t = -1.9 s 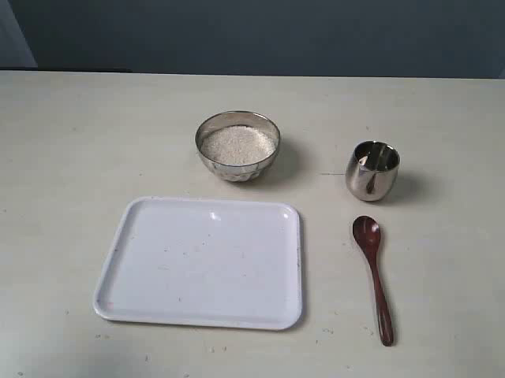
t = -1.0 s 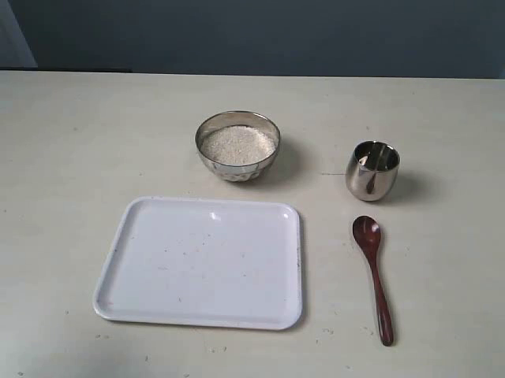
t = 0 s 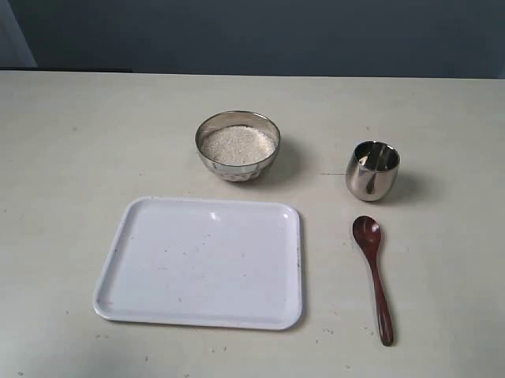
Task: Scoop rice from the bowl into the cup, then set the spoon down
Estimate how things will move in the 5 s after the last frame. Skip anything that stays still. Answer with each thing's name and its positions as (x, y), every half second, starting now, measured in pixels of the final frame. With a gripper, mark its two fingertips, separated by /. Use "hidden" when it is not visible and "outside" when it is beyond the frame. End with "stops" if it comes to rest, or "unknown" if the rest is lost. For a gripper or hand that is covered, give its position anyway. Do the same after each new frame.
dark red wooden spoon: (375, 276) (375, 276) (375, 276) (375, 276) (375, 276) (375, 276) (375, 276) (375, 276) (373, 267) (358, 176) (321, 126)
robot's right gripper: outside outside outside (405, 257)/(405, 257) (372, 302)/(372, 302) (365, 305)/(396, 297) (359, 299)/(396, 293) (362, 308)/(394, 303) (383, 320)/(395, 316) (366, 192)/(376, 185) (327, 136)/(333, 127)

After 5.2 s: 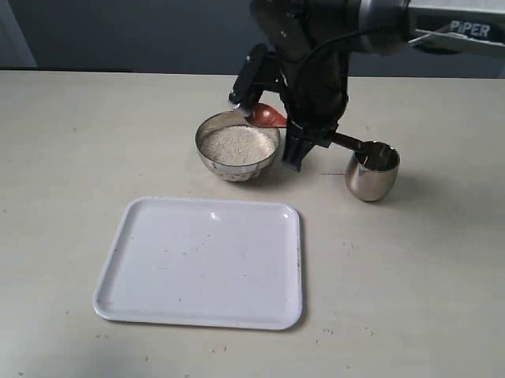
dark red wooden spoon: (303, 130) (305, 120) (289, 128) (275, 136) (272, 144) (273, 144) (272, 142) (274, 140) (274, 138) (273, 136) (286, 140)
robot's right gripper: (321, 147)/(326, 136) (328, 135)/(331, 124) (303, 141)/(302, 130) (292, 131)/(290, 121) (277, 136)/(275, 126) (289, 123)/(287, 113) (279, 140)/(277, 130) (284, 149)/(283, 138) (285, 147)/(284, 137) (291, 154)/(291, 143) (311, 155)/(313, 144)

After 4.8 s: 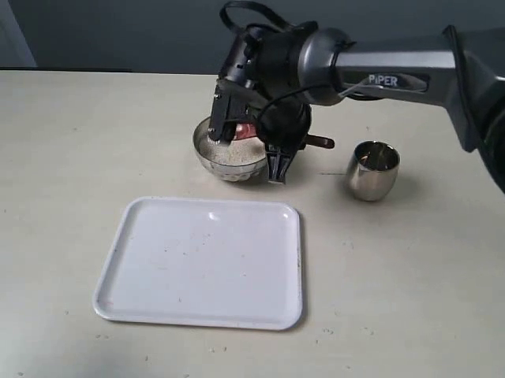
dark red wooden spoon: (273, 135) (306, 136) (347, 107) (407, 121) (416, 132) (425, 142) (435, 146) (443, 142) (441, 148) stops
robot's right gripper: (297, 149)/(299, 138) (324, 161)/(328, 151) (362, 122)/(369, 113) (429, 146)/(436, 136) (453, 187)/(459, 176) (463, 176)/(470, 166) (460, 164)/(467, 154) (463, 161)/(470, 151) (459, 171)/(466, 160) (466, 164)/(472, 153) (465, 170)/(470, 158)

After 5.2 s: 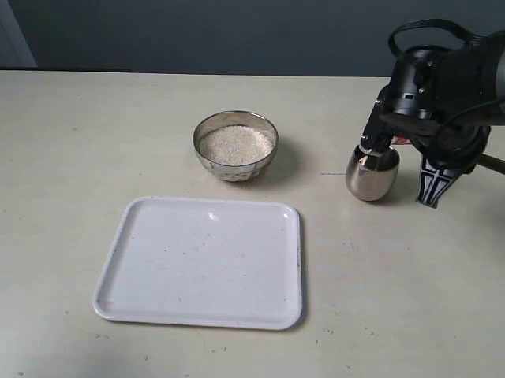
dark red wooden spoon: (443, 150) (443, 145) (432, 148) (436, 149) (439, 150) (443, 154) (444, 161) (440, 158) (436, 154) stops
robot's right gripper: (467, 163)/(472, 151) (467, 158)/(472, 146) (451, 161)/(455, 149) (453, 160)/(458, 148) (461, 164)/(465, 152) (461, 166)/(464, 153) (469, 175)/(472, 162) (470, 166)/(473, 153) (458, 160)/(461, 148) stops

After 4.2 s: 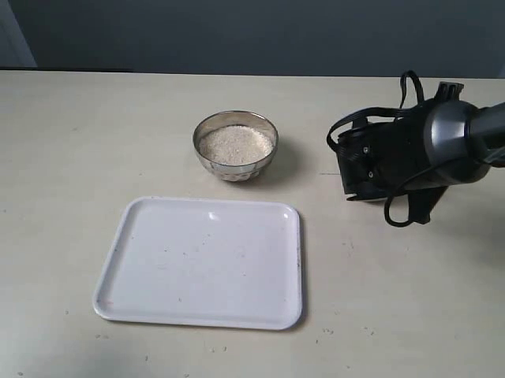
dark red wooden spoon: (434, 152) (435, 155) (436, 157) (434, 162) (419, 177) (385, 189) (284, 207) (217, 247) (220, 252) (222, 248) (222, 248)
robot's right gripper: (458, 160)/(461, 147) (457, 160)/(460, 147) (456, 159)/(460, 147) (454, 164)/(460, 152) (440, 198)/(447, 186) (412, 210)/(420, 200) (304, 227)/(311, 218) (236, 277)/(241, 266) (226, 286)/(242, 256) (266, 210)/(266, 210) (353, 70)/(353, 70)

